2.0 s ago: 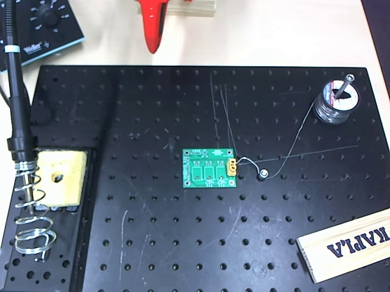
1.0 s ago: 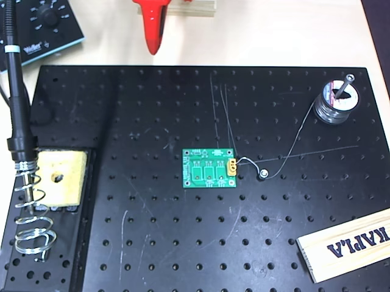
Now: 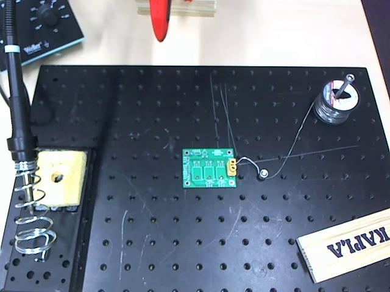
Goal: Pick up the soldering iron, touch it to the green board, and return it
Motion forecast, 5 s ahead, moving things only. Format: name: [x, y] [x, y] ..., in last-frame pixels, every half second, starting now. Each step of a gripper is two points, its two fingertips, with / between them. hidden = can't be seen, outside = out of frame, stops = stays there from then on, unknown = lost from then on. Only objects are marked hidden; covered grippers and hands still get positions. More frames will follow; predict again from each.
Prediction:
black soldering iron: [18, 99] [18, 99] [18, 99] [18, 99] [16, 99] [15, 98] [11, 94] [6, 83] [1, 67] hidden [29, 7]
red robot gripper: [160, 41]/[162, 40] [148, 42]/[151, 40] [94, 101]/[106, 92] [37, 130]/[57, 108] [16, 130]/[38, 106] [12, 132]/[32, 110] [8, 126]/[24, 108] [4, 110]/[14, 98] [0, 88]/[4, 83] outside [25, 23]/[41, 18]

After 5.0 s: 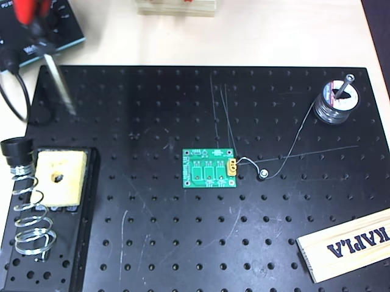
black soldering iron: [29, 7] [87, 37] [144, 66] [167, 84] [167, 93] [164, 98] [161, 101] stops
red robot gripper: [25, 23]/[41, 18] [91, 59]/[100, 50] [156, 94]/[159, 82] [182, 113]/[183, 99] [181, 120]/[182, 106] [179, 125]/[180, 110] [178, 127]/[179, 112] stops

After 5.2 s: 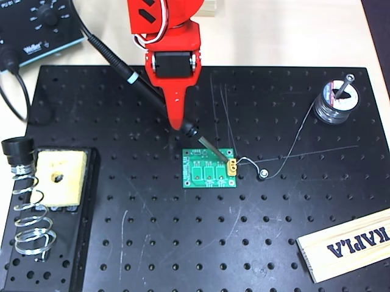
black soldering iron: [160, 103] [143, 99] [135, 101] [152, 115] [158, 119] [159, 120] [159, 120] [159, 120] [158, 121] [152, 120] [129, 108]
red robot gripper: [176, 129]/[177, 114] [160, 127]/[163, 112] [152, 130]/[156, 115] [168, 142]/[170, 126] [173, 145]/[175, 128] [174, 145]/[176, 128] [174, 145]/[176, 129] [174, 145]/[176, 129] [172, 145]/[174, 129] [168, 144]/[170, 128] [145, 133]/[150, 118]

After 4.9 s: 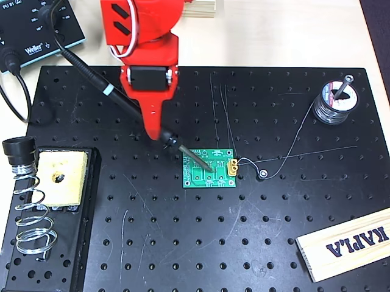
black soldering iron: [138, 114] [95, 82] [60, 59] [24, 35] [0, 25] [0, 40] [0, 62] [7, 86] [10, 100] [21, 93] [38, 85]
red robot gripper: [154, 139]/[158, 123] [108, 111]/[119, 96] [67, 79]/[79, 69] [27, 47]/[38, 43] [0, 31]/[6, 30] [0, 51]/[7, 49] [0, 81]/[13, 77] [1, 113]/[25, 104] [1, 134]/[30, 123] [13, 129]/[41, 118] [66, 140]/[87, 119]

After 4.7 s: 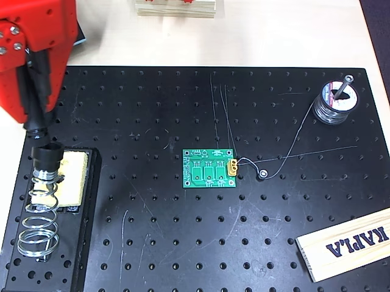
black soldering iron: [29, 85] [44, 85] [37, 84] [32, 83] stops
red robot gripper: [21, 123]/[49, 111] [96, 151]/[112, 125] [107, 161]/[125, 138] [119, 168]/[137, 149] [129, 169]/[147, 148] [137, 173]/[154, 153] [134, 155]/[152, 135] [119, 114]/[137, 98] [112, 82]/[123, 74] [124, 69]/[133, 63] [136, 56]/[143, 52]

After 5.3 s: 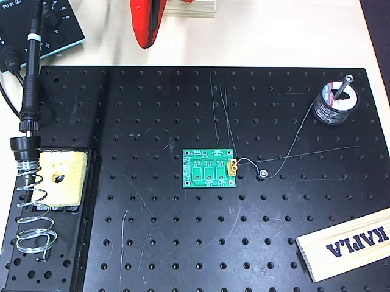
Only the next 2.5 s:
red robot gripper: [144, 48]/[149, 46] [150, 53]/[155, 50] stops

